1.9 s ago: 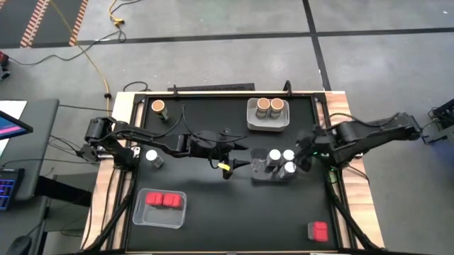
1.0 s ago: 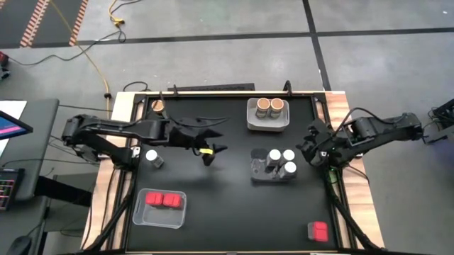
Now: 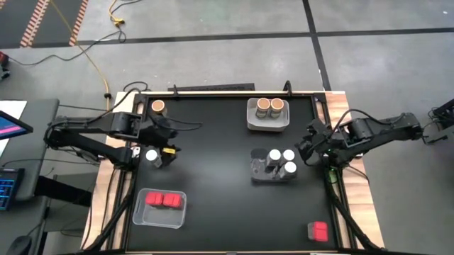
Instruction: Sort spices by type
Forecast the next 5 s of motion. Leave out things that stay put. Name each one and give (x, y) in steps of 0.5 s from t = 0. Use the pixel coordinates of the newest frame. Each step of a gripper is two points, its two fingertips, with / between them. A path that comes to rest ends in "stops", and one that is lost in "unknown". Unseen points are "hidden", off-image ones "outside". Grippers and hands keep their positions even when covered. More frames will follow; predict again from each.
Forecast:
robot's left gripper: (178, 137)/(182, 149) (160, 139)/(168, 147) (161, 127)/(170, 133) (164, 122)/(174, 128) (165, 120)/(179, 128) (168, 117)/(181, 127) (174, 122)/(179, 139) (175, 130)/(175, 148) (163, 144)/(159, 162) (155, 148)/(150, 166) (160, 150)/(150, 165)

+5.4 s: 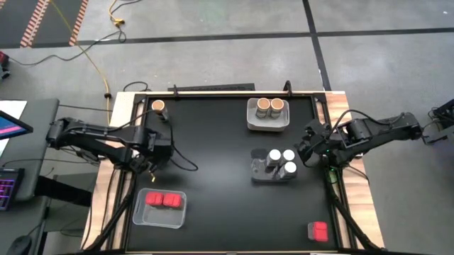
white-capped spice bottle: hidden hidden hidden hidden hidden (182, 146) (192, 147) (201, 148) (211, 144) (216, 154) (216, 155)
robot's left gripper: (162, 152)/(149, 164) (163, 154)/(151, 166) (161, 156)/(153, 164) (161, 152)/(157, 160) (171, 140)/(176, 147) (180, 143)/(188, 143) (197, 146)/(205, 145) (199, 148)/(208, 146) (208, 143)/(217, 140) (209, 146)/(218, 143) (205, 141)/(215, 139)

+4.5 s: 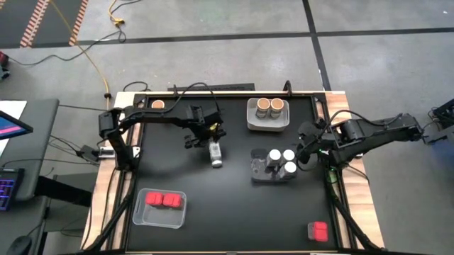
robot's left gripper: (209, 146)/(218, 143) (205, 141)/(215, 139) (196, 129)/(206, 131) (178, 129)/(188, 134) (175, 151)/(180, 160) (172, 151)/(175, 161) stops
robot's right gripper: (292, 145)/(299, 134) (292, 146)/(298, 133) (276, 147)/(280, 132) (243, 155)/(250, 142) (219, 161)/(229, 152) (209, 170)/(220, 163) (211, 165)/(223, 160) stops

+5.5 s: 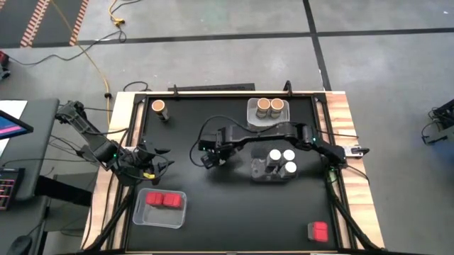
white-capped spice bottle: (220, 154) (225, 150) (227, 151) (231, 148) (231, 147) (231, 146) (231, 146) (231, 147) stops
robot's left gripper: (171, 152)/(174, 162) (171, 152)/(174, 162) (172, 153)/(175, 163) (190, 154)/(191, 165) (214, 145)/(215, 156) (224, 144)/(225, 154) stops
robot's right gripper: (215, 162)/(224, 157) (221, 159)/(231, 156) (226, 161)/(236, 157) (231, 158)/(240, 153) (230, 157)/(239, 152) (230, 157)/(239, 152) (231, 157)/(239, 151) (233, 156)/(240, 151) (232, 158)/(240, 152) (230, 161)/(238, 156) (230, 161)/(237, 156)

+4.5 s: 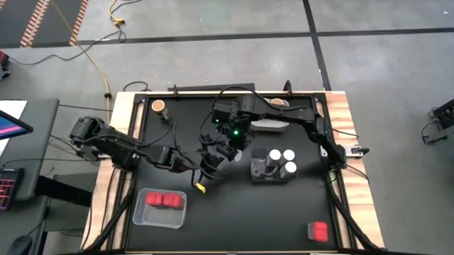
robot's left gripper: (226, 142)/(227, 157) (226, 145)/(227, 154) (226, 145)/(227, 155) (226, 145)/(227, 155) (226, 146)/(227, 156) (231, 151)/(233, 162) (230, 148)/(231, 158) (230, 147)/(232, 157) (231, 153)/(231, 163) stops
robot's right gripper: (230, 161)/(238, 156) (230, 161)/(237, 156) (229, 161)/(237, 155) (229, 161)/(237, 155) (230, 153)/(240, 146) (252, 123)/(264, 112) (278, 144)/(287, 130) (273, 143)/(278, 129) (249, 151)/(249, 134) (234, 160)/(231, 143) (233, 162)/(230, 146)

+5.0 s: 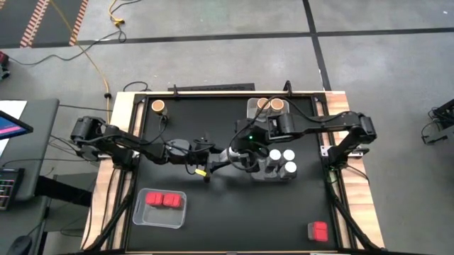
white-capped spice bottle: (230, 154) (230, 154) (231, 153) (232, 153) (232, 153) (232, 153) (238, 152) (262, 156) (273, 168) hidden hidden
robot's right gripper: (233, 162)/(230, 146) (233, 162)/(230, 147) (233, 161)/(230, 146) (235, 161)/(232, 146) (235, 160)/(232, 148) (235, 160)/(233, 148) (236, 159)/(234, 147) (260, 158)/(260, 147) (275, 169)/(275, 158) (276, 176)/(276, 165) (275, 177)/(275, 166)

